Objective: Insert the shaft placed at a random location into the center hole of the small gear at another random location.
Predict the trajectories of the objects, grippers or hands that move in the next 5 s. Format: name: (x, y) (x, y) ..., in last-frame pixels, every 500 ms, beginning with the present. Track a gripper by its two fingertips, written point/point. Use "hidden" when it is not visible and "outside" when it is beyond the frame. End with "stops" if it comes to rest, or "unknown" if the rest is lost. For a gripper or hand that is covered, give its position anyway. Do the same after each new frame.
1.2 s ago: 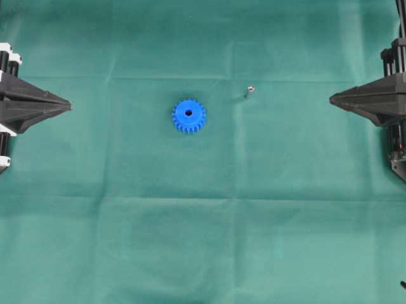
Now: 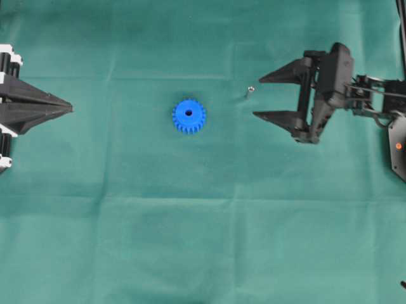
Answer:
small metal shaft: (249, 92) (249, 92) (249, 92) (249, 92) (252, 85) (254, 81) (239, 86) (215, 93) (191, 99) (186, 103) (186, 104)
robot's right gripper: (252, 114)/(258, 77) (243, 112)/(251, 78) (247, 92)/(249, 87) (247, 91)/(249, 86) (250, 82)/(252, 77) (253, 80)/(255, 74) (241, 87)/(242, 81) (200, 95)/(201, 90) (183, 98)/(184, 92) (184, 102)/(184, 96) (182, 103)/(183, 98)

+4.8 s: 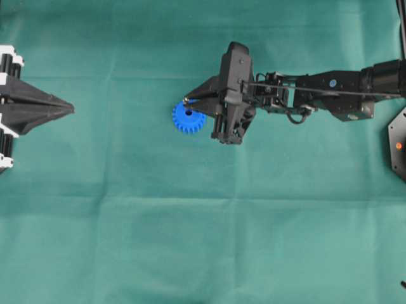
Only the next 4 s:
small metal shaft: (185, 105) (186, 102) (187, 101) (187, 104) (188, 109) (188, 110) stops
robot's right gripper: (182, 103)/(183, 97) (182, 103)/(183, 98) (183, 99)/(184, 93) (184, 104)/(185, 98) (185, 108)/(186, 102) (186, 111)/(187, 106) (185, 112)/(185, 107) (184, 118)/(186, 102) (180, 120)/(185, 88)

